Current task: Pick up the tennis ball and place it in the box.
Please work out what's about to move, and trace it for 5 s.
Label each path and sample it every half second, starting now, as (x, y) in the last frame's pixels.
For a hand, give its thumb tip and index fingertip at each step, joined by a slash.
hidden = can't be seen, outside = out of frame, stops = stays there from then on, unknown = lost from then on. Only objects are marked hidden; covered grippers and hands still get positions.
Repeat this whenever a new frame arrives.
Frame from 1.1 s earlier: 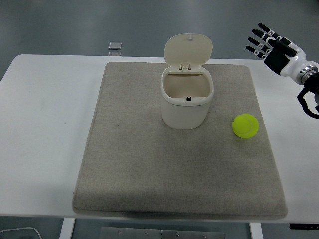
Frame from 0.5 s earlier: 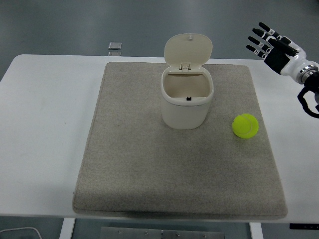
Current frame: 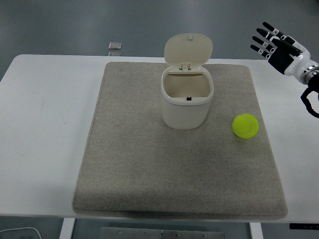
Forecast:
black and white robot hand: (273, 40)/(264, 23) (276, 47)/(268, 28) (277, 44)/(284, 28) (280, 41)/(285, 24) (287, 52)/(288, 29) (277, 86)/(268, 55) (262, 116)/(247, 84) (250, 132)/(236, 100) (251, 135)/(235, 104) (250, 140)/(233, 108) (249, 140)/(232, 111)

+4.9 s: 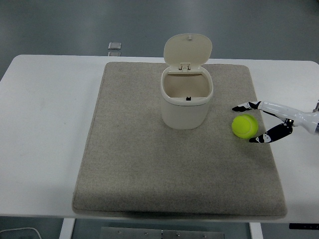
yellow tennis ball: (245, 126) (244, 126) (245, 119) (249, 93) (231, 79) (203, 74) (198, 74) (198, 76) (193, 91) (191, 97) (191, 97)
black and white robot hand: (249, 140)/(232, 109) (247, 139)/(232, 116) (247, 130)/(234, 108) (250, 105)/(238, 81) (234, 93)/(219, 66) (206, 88)/(191, 60) (200, 87)/(187, 60) (201, 90)/(188, 61) (220, 90)/(204, 54) (239, 79)/(229, 44) (241, 71)/(235, 44)

